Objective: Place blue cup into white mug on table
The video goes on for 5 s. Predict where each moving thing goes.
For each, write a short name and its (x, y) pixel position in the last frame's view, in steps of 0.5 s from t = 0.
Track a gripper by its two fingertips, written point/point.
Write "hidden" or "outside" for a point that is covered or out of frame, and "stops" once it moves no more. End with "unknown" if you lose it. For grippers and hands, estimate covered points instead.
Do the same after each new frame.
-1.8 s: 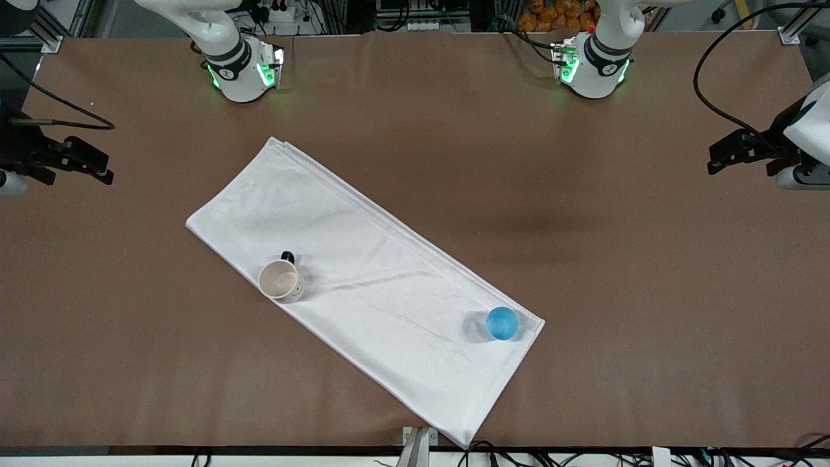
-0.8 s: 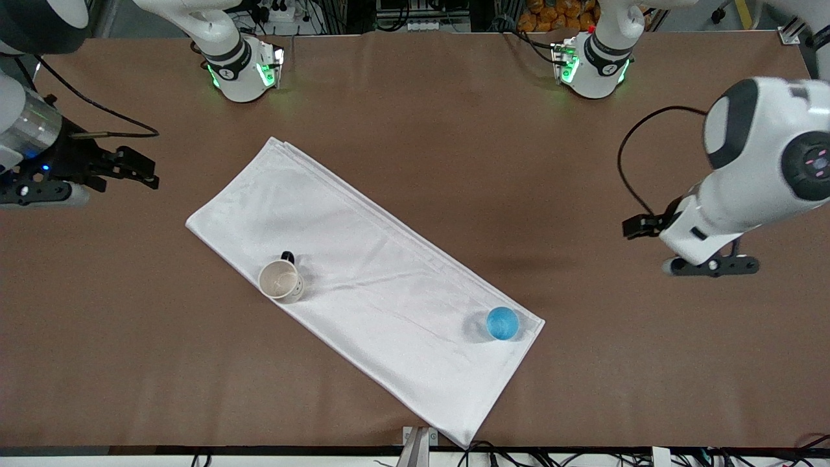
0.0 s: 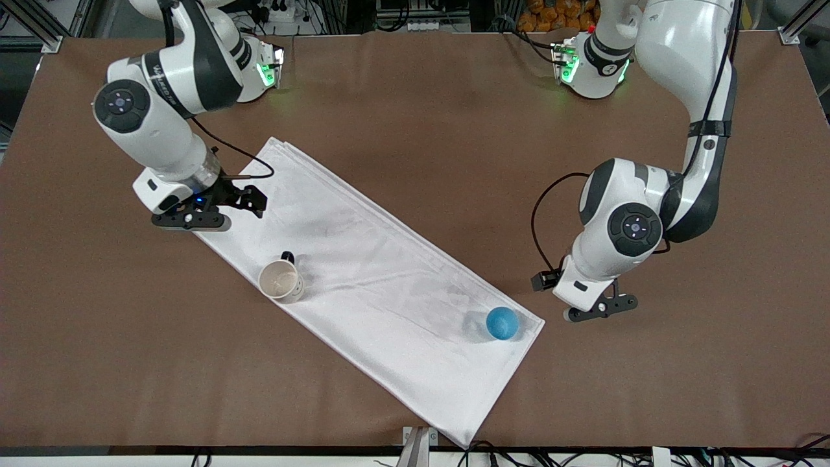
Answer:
white mug: (281, 279) (281, 279) (281, 279) (282, 280) (287, 284) (299, 284) (314, 280) (327, 276) (352, 264) (405, 240) (440, 222)
blue cup: (502, 323) (502, 323) (502, 323) (502, 323) (502, 323) (505, 325) (520, 319) (554, 293) (572, 274) (579, 265) (586, 257)
robot's left gripper: (543, 287)/(582, 278) (529, 301)/(565, 290) (518, 315)/(551, 303) (513, 323)/(545, 310) (508, 327)/(537, 313) (510, 321)/(516, 317) (528, 321)/(529, 320) (572, 289)/(573, 289) (587, 273)/(588, 272) (595, 264)/(596, 264) (604, 257)/(606, 256)
robot's right gripper: (218, 213)/(259, 214) (248, 233)/(285, 234) (264, 249)/(299, 250) (273, 259)/(299, 260) (283, 264)/(290, 265) (305, 259)/(312, 260) (312, 258)/(320, 258) (325, 254)/(333, 255) (349, 243)/(357, 244) (406, 217)/(414, 218) (446, 201)/(453, 203)

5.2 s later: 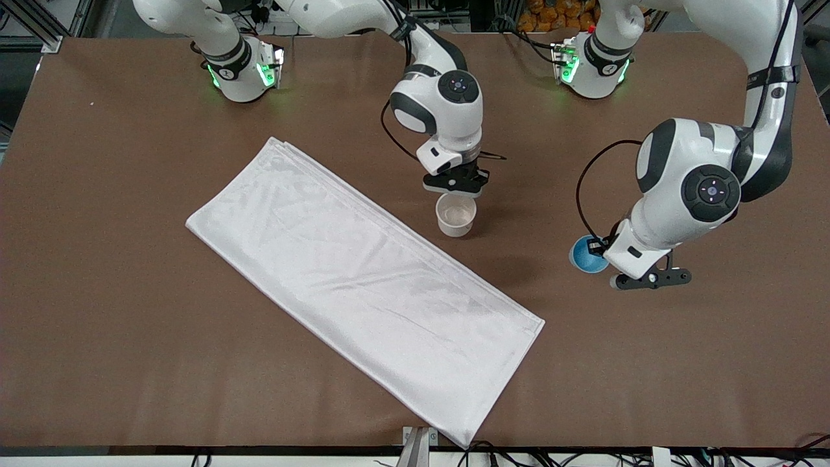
blue cup: (589, 254) (589, 254) (589, 254) (553, 245) (552, 245) (520, 236) (494, 223) (482, 214) (477, 211) stops
robot's left gripper: (604, 254)/(606, 254) (604, 254)/(606, 253) (603, 253)/(605, 253) (567, 244)/(568, 244) (566, 244)/(567, 243) (529, 233)/(531, 232) (505, 216)/(506, 216) (495, 206)/(496, 205) (489, 208)/(490, 207) (484, 199)/(486, 198) (486, 198)/(487, 197)
robot's right gripper: (457, 192)/(464, 193) (468, 192)/(475, 193) (464, 186)/(488, 189) (452, 170)/(490, 175) (382, 153)/(429, 155) (274, 170)/(328, 170) (169, 196)/(225, 193) (140, 218)/(195, 213) (119, 226)/(172, 222) stops

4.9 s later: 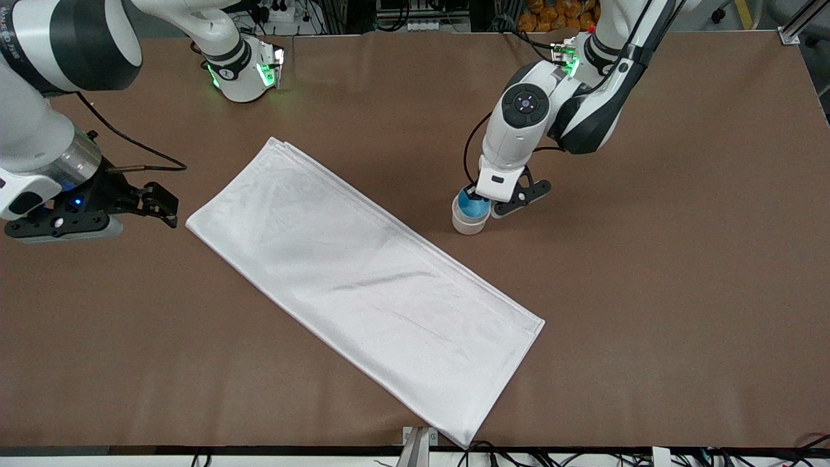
robot's left gripper: (485, 198)/(486, 197) (485, 202)/(487, 201) (478, 210)/(499, 200) (538, 227)/(577, 219) (623, 250)/(664, 238) (665, 244)/(708, 233) (662, 217)/(708, 211) (647, 196)/(694, 191) (670, 188)/(720, 181) (700, 180)/(753, 174) (699, 176)/(754, 174)
robot's right gripper: (121, 229)/(173, 224) (118, 226)/(170, 221) (118, 226)/(170, 221) (118, 226)/(170, 221) (119, 226)/(171, 222) (119, 226)/(171, 222) (119, 226)/(171, 222) (120, 226)/(172, 222) (120, 226)/(172, 222) (109, 225)/(160, 221) (92, 222)/(142, 221)

